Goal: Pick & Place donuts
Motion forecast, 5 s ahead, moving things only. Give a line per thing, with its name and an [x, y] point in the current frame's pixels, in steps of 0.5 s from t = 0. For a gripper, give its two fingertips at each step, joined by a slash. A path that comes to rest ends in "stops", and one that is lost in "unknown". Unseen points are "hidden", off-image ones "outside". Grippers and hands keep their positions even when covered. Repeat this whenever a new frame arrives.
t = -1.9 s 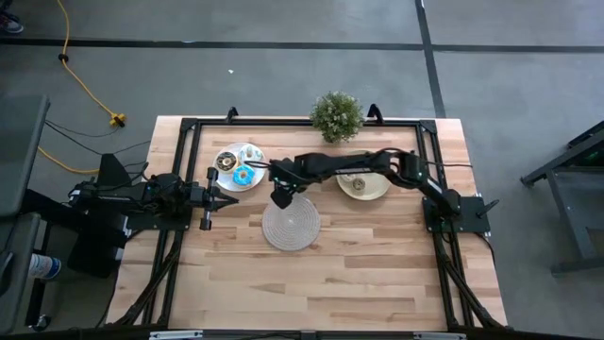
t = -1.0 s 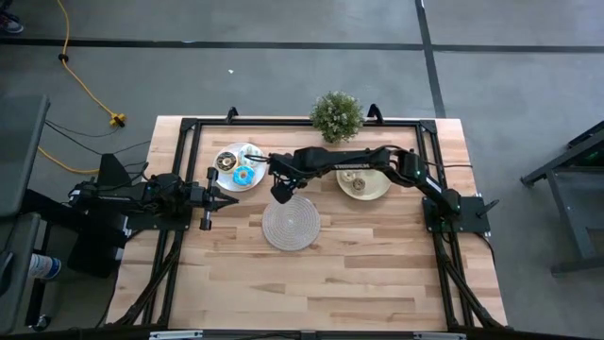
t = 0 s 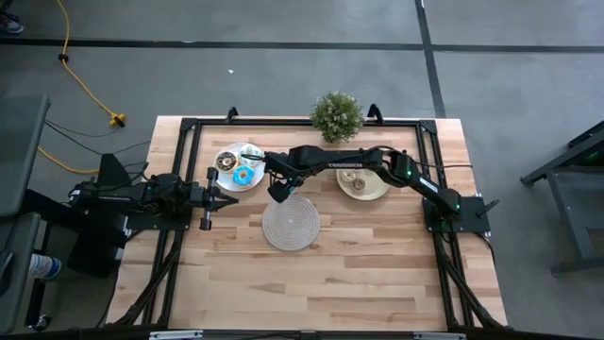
robot's right gripper: [284, 189]/[296, 178] [282, 191]/[294, 180] [284, 192]/[296, 181] [284, 194]/[296, 183] [284, 193]/[296, 182] [286, 191]/[294, 183] [282, 189]/[289, 181] [286, 184]/[293, 175] [304, 175]/[311, 166] [328, 170]/[335, 160] [351, 182]/[358, 173]

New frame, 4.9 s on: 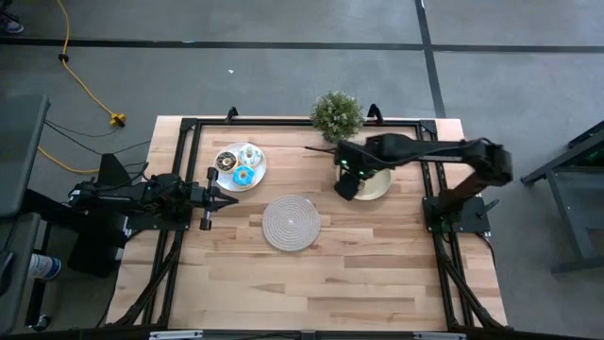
robot's right gripper: [346, 180]/[353, 171] [363, 186]/[369, 178] [377, 182]/[386, 177] [372, 180]/[381, 176] [370, 184]/[379, 179] [369, 186]/[378, 180] [368, 186]/[378, 179] [366, 186]/[380, 176] [362, 186]/[374, 175] [358, 199]/[358, 182] [355, 204]/[353, 188]

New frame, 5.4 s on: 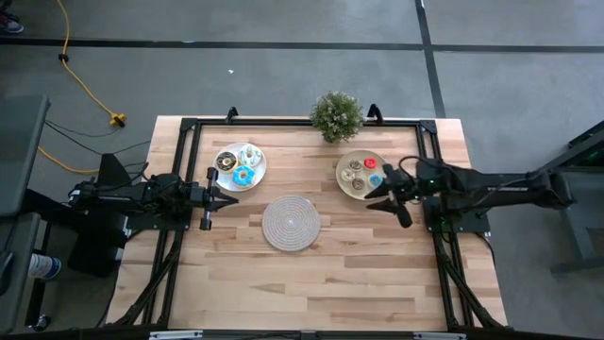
robot's right gripper: [366, 207]/[364, 198] [381, 203]/[381, 203] [393, 192]/[393, 192] [392, 182]/[392, 182] [389, 186]/[389, 186] [384, 196]/[384, 196] [380, 199]/[380, 199] [380, 199]/[380, 199] [377, 201]/[377, 201] stops

